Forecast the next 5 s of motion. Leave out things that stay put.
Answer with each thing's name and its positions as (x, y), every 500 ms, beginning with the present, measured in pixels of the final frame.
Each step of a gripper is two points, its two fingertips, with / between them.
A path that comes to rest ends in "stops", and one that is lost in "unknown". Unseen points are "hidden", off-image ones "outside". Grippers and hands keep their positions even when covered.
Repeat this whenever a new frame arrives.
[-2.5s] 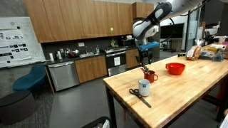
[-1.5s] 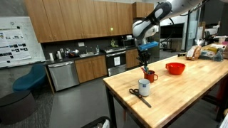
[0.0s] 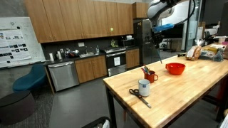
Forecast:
blue pen: (159, 56) (164, 54) (167, 57) (168, 62) (171, 65) (173, 66) stops
gripper: (158, 49)/(157, 49) (163, 47)/(162, 47) (165, 51)/(164, 52) (165, 56)/(164, 56) (164, 54)/(159, 56) (156, 54)/(148, 57) (151, 58)/(142, 60) (149, 61)/(140, 62) (150, 63)/(141, 65) (152, 63)/(143, 66) (152, 65)/(145, 68)

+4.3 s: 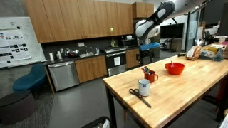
gripper: (151, 63)/(141, 65) (153, 64)/(144, 67) (150, 66)/(146, 67) (147, 66)/(147, 66) (147, 65)/(146, 65) (149, 63)/(144, 65) (151, 62)/(142, 65) (151, 62)/(142, 66) (152, 62)/(144, 66) (151, 65)/(148, 66) (149, 65)/(149, 65)

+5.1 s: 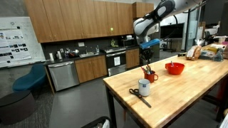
red and white pen: (149, 72) (149, 72) (149, 72) (149, 72) (149, 72) (149, 70) (150, 68) (150, 68) (150, 68) (149, 64) (150, 58)
gripper: (149, 64)/(149, 64) (151, 61)/(147, 63) (152, 60)/(143, 64) (152, 62)/(143, 65) (150, 64)/(145, 66) (148, 65)/(147, 66) (148, 62)/(147, 62) (148, 62)/(147, 62) (148, 62)/(147, 62) (148, 59)/(147, 59) (148, 53)/(147, 53)

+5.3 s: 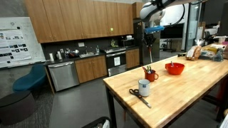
red and white pen: (151, 55) (153, 54) (158, 54) (163, 55) (166, 57) (166, 59) (166, 63) (167, 65) stops
gripper: (150, 49)/(149, 49) (153, 48)/(152, 48) (157, 50)/(156, 50) (162, 48)/(161, 49) (165, 51)/(164, 51) (165, 54)/(164, 54) (164, 57)/(163, 58) (166, 57)/(161, 58) stops

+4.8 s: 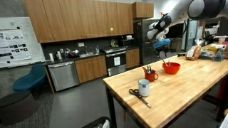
gripper: (166, 57)/(161, 59) (166, 57)/(161, 59) (167, 56)/(159, 59) (164, 57)/(155, 60) (164, 57)/(155, 60) (161, 61)/(152, 62) (159, 65)/(149, 66) (158, 67)/(149, 67) (156, 66)/(147, 67) (158, 65)/(149, 66) (158, 65)/(149, 66)

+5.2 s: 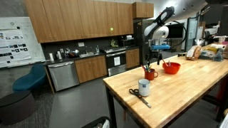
dark pen: (150, 73) (150, 73) (150, 73) (150, 73) (150, 73) (150, 73) (151, 73) (151, 73) (152, 69) (152, 63) (154, 58)
gripper: (158, 65)/(149, 66) (159, 66)/(150, 66) (160, 66)/(152, 67) (162, 67)/(153, 68) (161, 69)/(153, 70) (159, 70)/(150, 71) (159, 70)/(151, 71) (158, 72)/(155, 73) (157, 72)/(156, 72) (156, 64)/(155, 64) (160, 57)/(159, 58)

